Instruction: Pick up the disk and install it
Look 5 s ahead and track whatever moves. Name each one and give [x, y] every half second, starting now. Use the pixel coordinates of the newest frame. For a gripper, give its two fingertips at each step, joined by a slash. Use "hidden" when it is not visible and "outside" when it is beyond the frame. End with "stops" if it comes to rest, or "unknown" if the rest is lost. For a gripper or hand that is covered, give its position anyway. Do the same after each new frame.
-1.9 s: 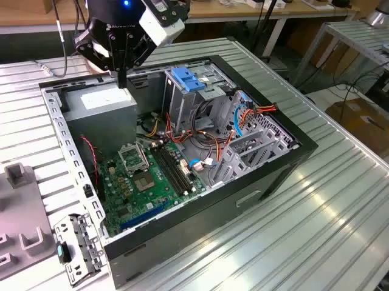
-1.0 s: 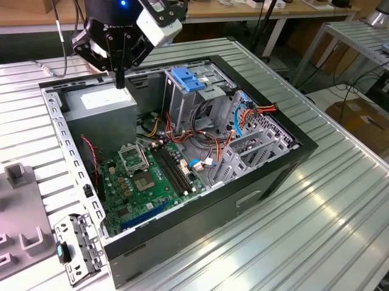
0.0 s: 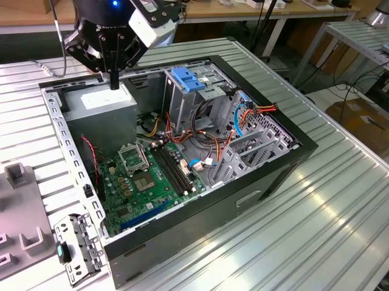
gripper: [116, 88]/[116, 88] [113, 89]/[113, 89] [110, 89]/[110, 89] [105, 90]/[105, 90] [100, 92]/[100, 92] [97, 92]/[96, 92] [93, 93]/[93, 93] [89, 94]/[89, 94] [86, 95]/[85, 95] [82, 96]/[81, 96] [76, 97]/[76, 97]

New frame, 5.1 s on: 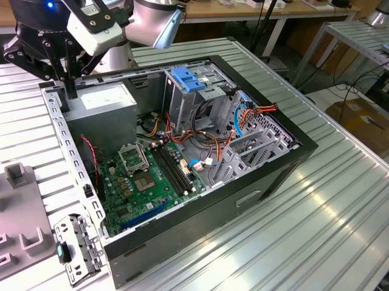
gripper: [75, 97]/[74, 97] [69, 98]/[69, 99] [63, 100]/[63, 100] [58, 101]/[58, 101] [52, 102]/[52, 102] [46, 104]/[46, 104] [40, 105]/[40, 105] [34, 106]/[33, 106] [28, 108]/[28, 108] [19, 110]/[19, 110] [14, 111]/[14, 111]

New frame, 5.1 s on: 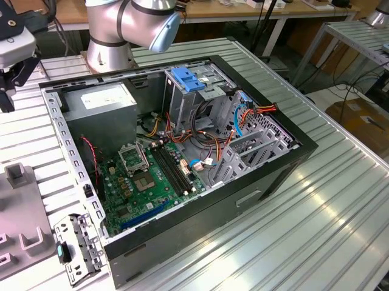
gripper: [13, 111]/[12, 111] [7, 112]/[6, 113] [0, 114]/outside outside outside outside outside outside outside outside outside

